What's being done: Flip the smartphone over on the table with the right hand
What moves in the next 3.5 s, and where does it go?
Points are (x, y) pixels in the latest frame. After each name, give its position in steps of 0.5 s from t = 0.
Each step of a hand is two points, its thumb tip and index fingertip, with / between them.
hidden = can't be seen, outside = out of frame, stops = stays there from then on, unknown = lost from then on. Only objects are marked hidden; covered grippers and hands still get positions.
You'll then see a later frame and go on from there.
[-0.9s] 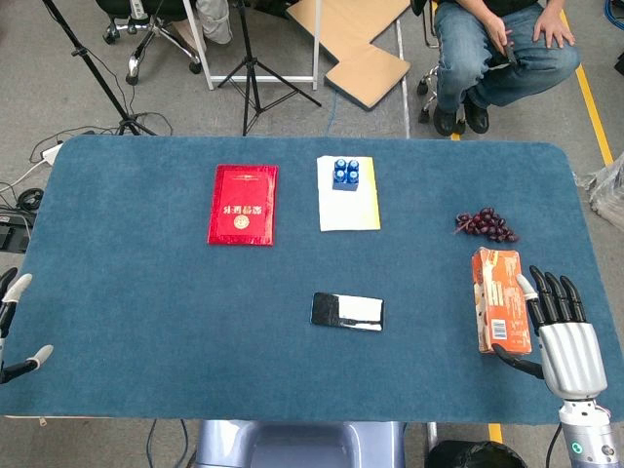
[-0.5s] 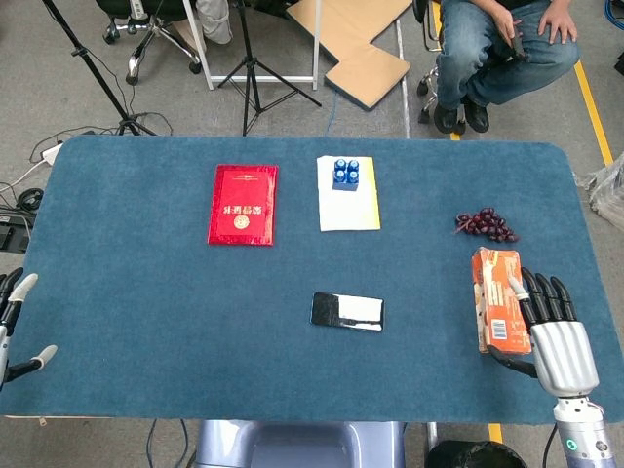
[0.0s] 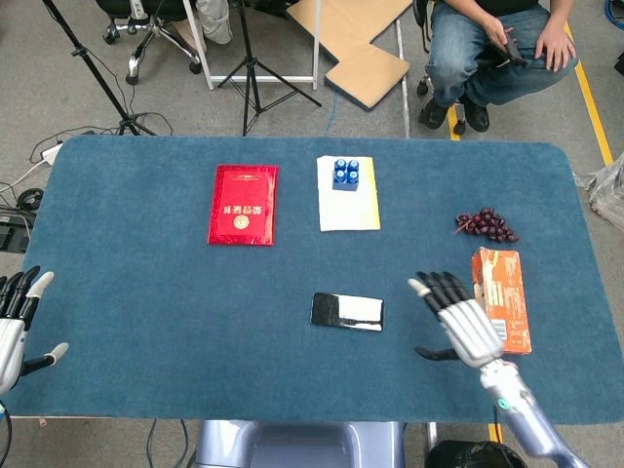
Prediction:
right robot hand: (416, 349)/(410, 281) (365, 345)/(349, 293) (343, 338)/(320, 295) (348, 332)/(327, 292) (349, 329)/(329, 293) (351, 325)/(330, 297) (356, 313)/(340, 294) (362, 283)/(347, 259)

